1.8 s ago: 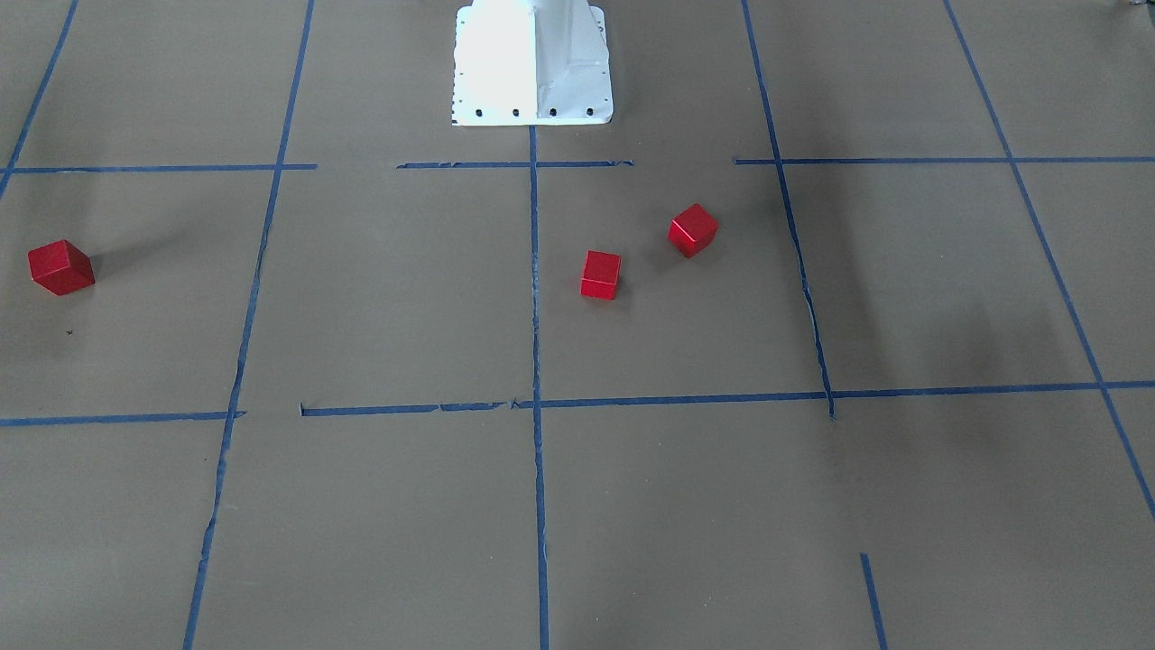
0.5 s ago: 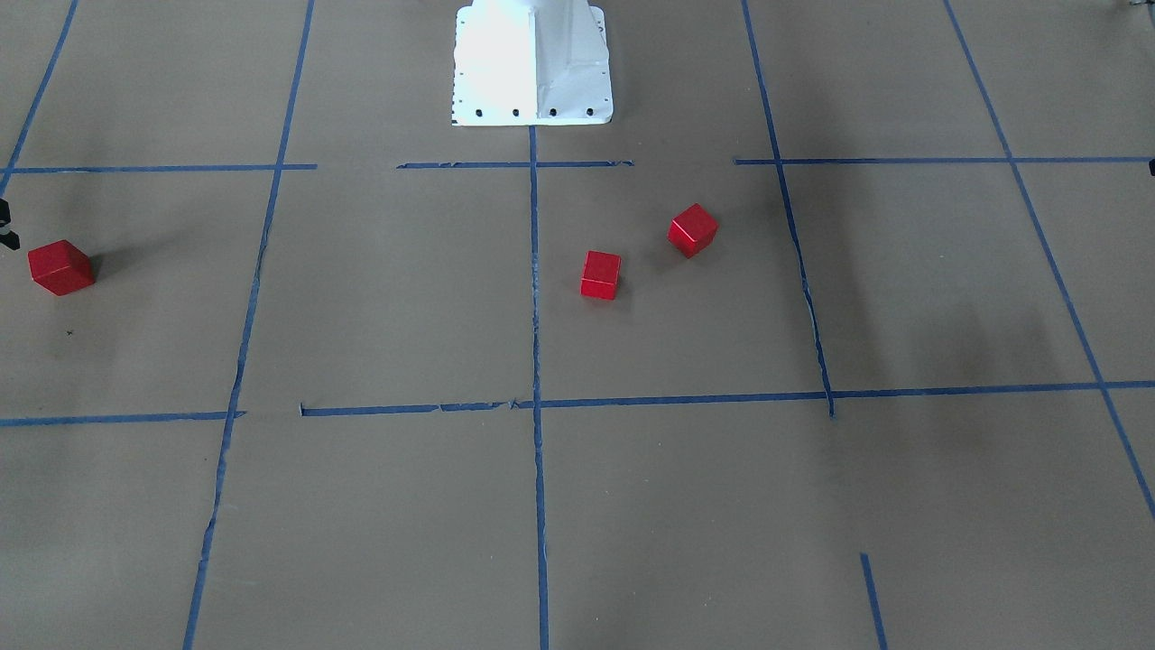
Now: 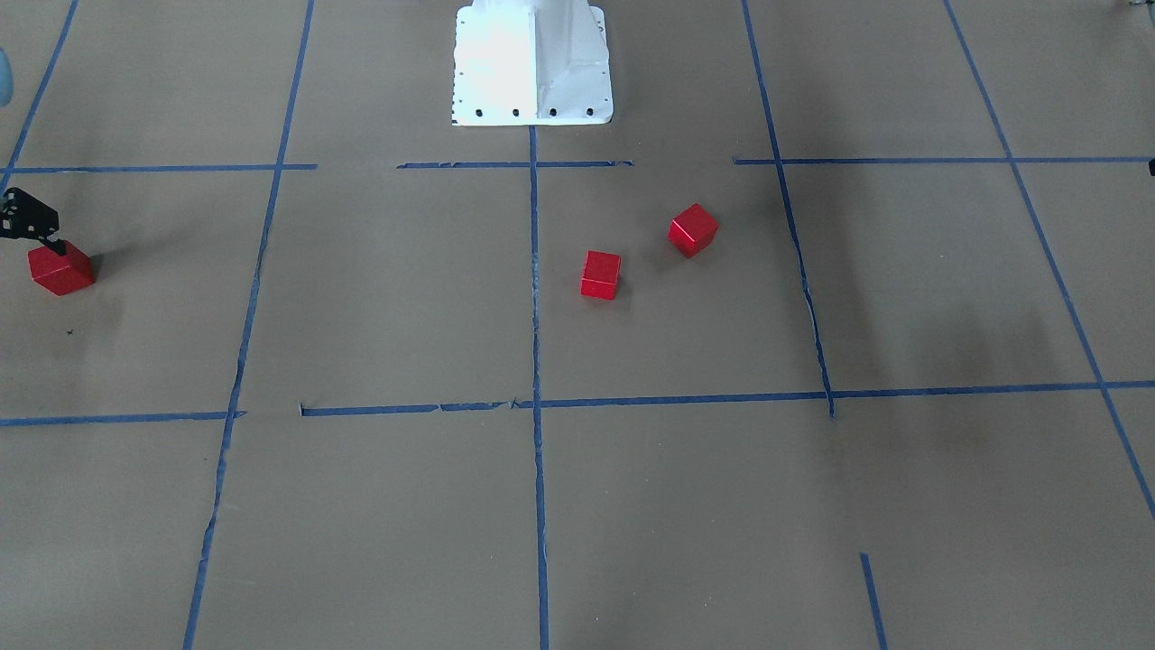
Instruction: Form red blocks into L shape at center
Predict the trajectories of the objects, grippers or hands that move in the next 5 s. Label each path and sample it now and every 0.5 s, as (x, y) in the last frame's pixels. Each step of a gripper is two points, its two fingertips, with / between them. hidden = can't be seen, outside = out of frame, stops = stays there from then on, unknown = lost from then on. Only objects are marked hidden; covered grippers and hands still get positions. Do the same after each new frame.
red block: (61, 267) (61, 267) (69, 273) (93, 292) (117, 310) (231, 310) (390, 302) (443, 287) (497, 272) (534, 262) (537, 264)
robot's right gripper: (61, 255)/outside (82, 259)/(17, 282) (90, 261)/(28, 282) (85, 268)/(48, 281) (125, 296)/(85, 309) (248, 322)/(208, 331) (411, 302)/(373, 306) (518, 282)/(482, 283) (547, 266)/(511, 266) (554, 266)/(519, 266) (557, 268)/(522, 267)

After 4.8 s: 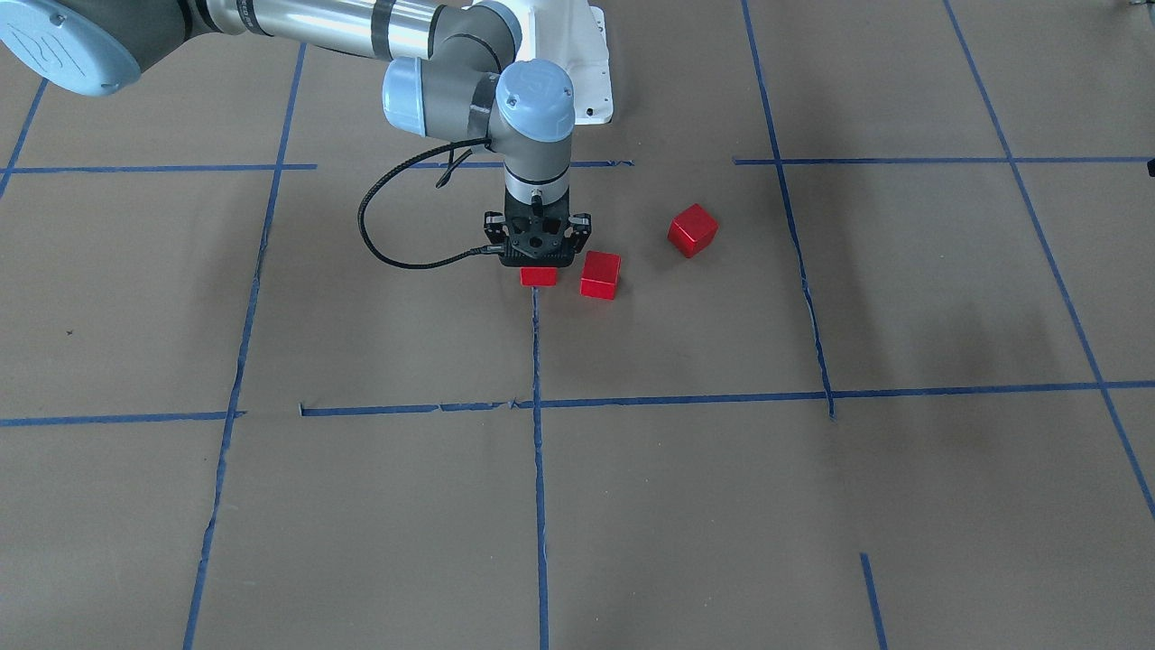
robot's left gripper: outside/(1143, 167) outside/(1144, 167) outside/(1144, 167) outside/(1144, 167) outside/(1144, 171) outside outside/(1092, 233) (1004, 268)/(937, 240) (831, 264)/(765, 237) (690, 262)/(625, 248) (640, 271)/(578, 264)
robot's right gripper: (557, 268)/(522, 267) (556, 268)/(521, 268) (558, 268)/(515, 268) (568, 264)/(511, 264) (553, 272)/(485, 275) (382, 346)/(302, 357) (112, 351)/(22, 378) outside outside stops

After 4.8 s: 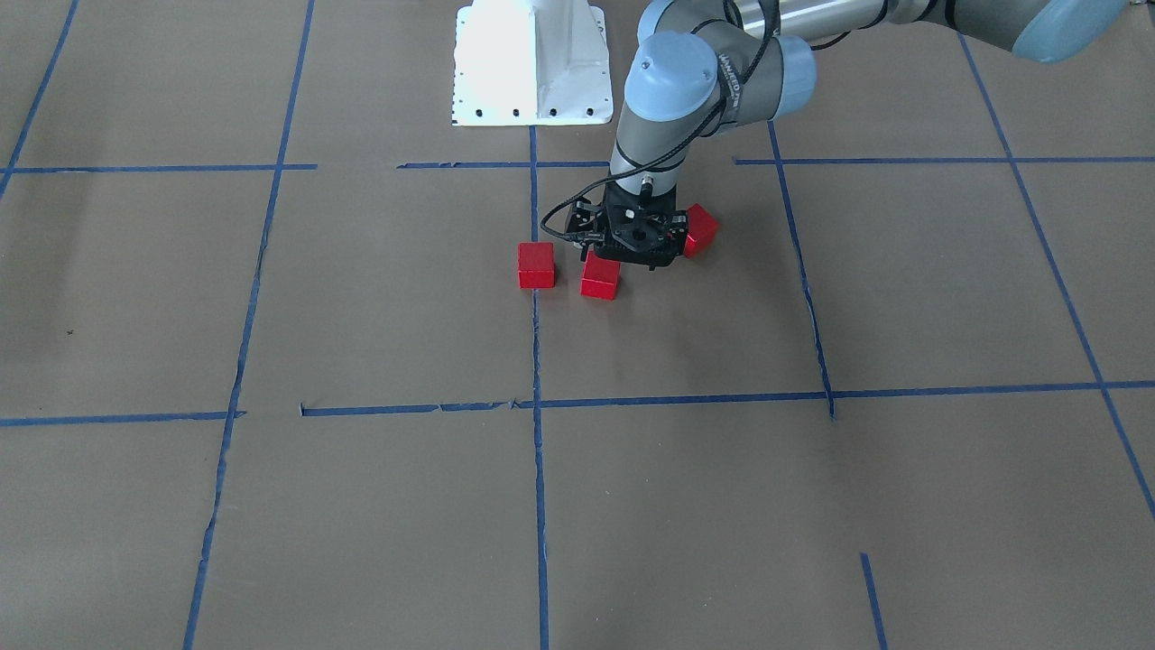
red block: (601, 274) (601, 274) (601, 274) (597, 282) (592, 292) (566, 294) (540, 296) (538, 292) stops
robot's left gripper: (648, 268)/(585, 260) (634, 273)/(573, 267) (625, 286)/(567, 279) (614, 288)/(574, 283) (608, 303)/(571, 303) (568, 317)/(531, 319) (556, 306)/(519, 307) (553, 300)/(517, 301) stops

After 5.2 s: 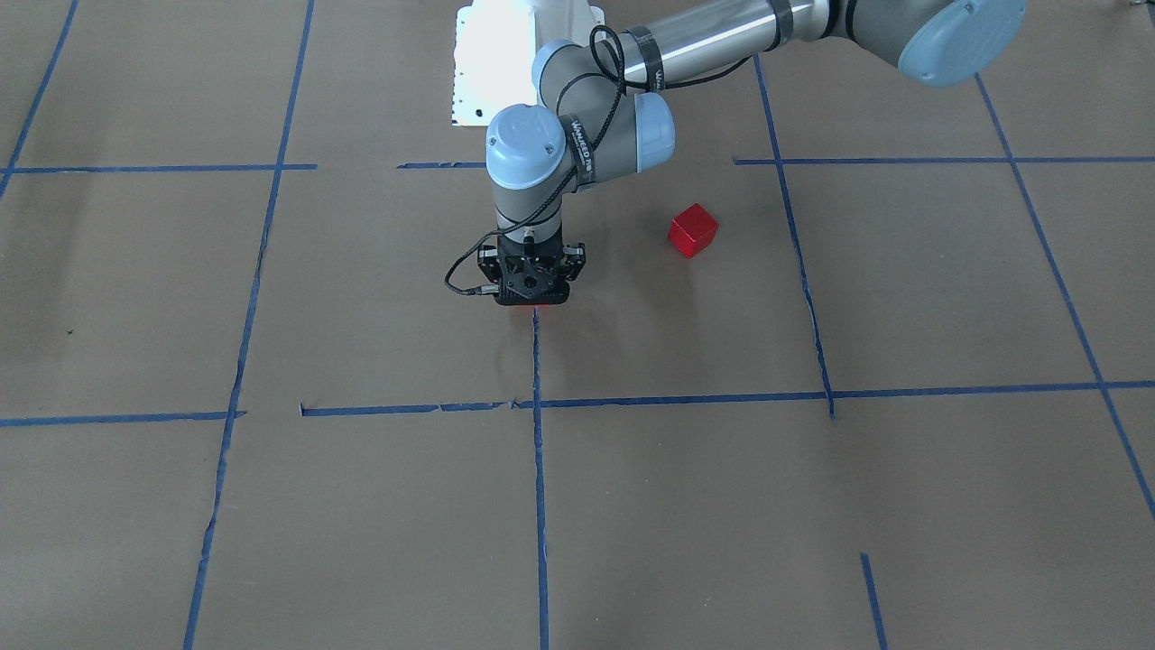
robot's left gripper: (548, 293)/(513, 294) (550, 293)/(514, 294) (559, 290)/(497, 291) (579, 284)/(514, 284) (683, 260)/(620, 247) (715, 249)/(657, 221) (703, 248)/(656, 213) (700, 243)/(654, 206) (701, 245)/(656, 209) (704, 251)/(660, 216) (699, 250)/(665, 224)

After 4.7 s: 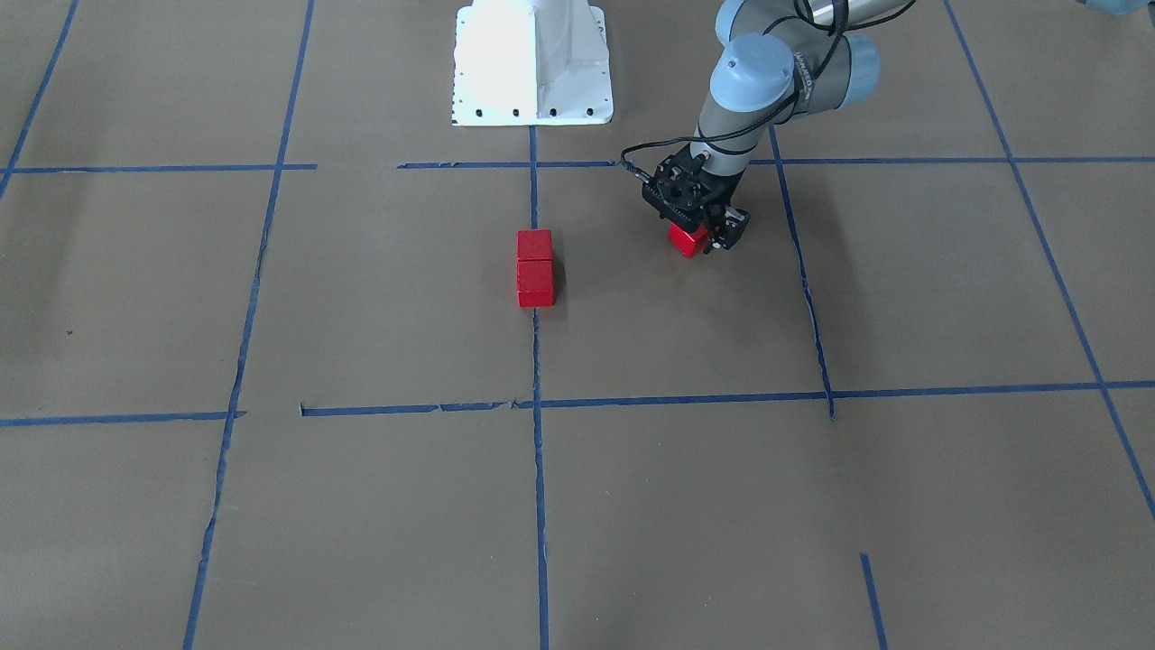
red block: (691, 231) (694, 232) (697, 234) (700, 235) (663, 242) (626, 250) (602, 264) (584, 280) (575, 284) stops
robot's left gripper: (704, 251)/(661, 218) (697, 249)/(666, 225) (714, 253)/(680, 238) (712, 241)/(677, 247) (670, 226)/(655, 252) (629, 237)/(632, 268) (594, 261)/(599, 293) (576, 279)/(580, 311) (569, 274)/(574, 306) stops

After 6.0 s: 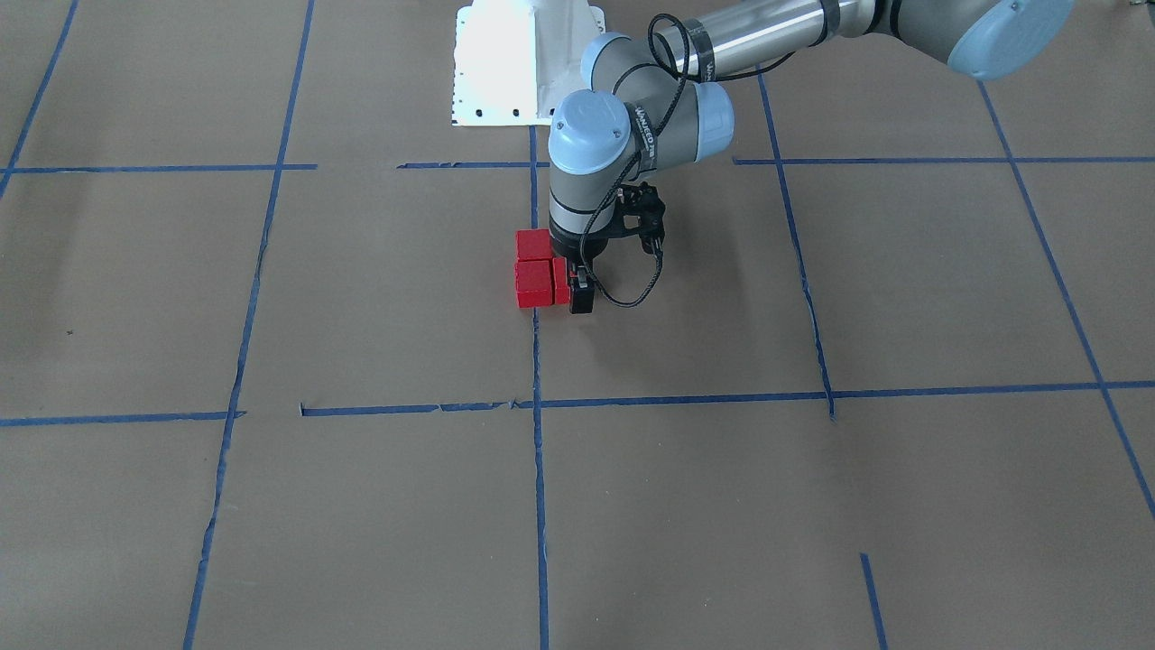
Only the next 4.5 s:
robot's left gripper: (568, 260)/(575, 312) (581, 229)/(581, 283) (669, 193)/(641, 240) (828, 219)/(771, 240) (1042, 228)/(972, 228) outside/(1133, 205) outside/(1151, 196) stops

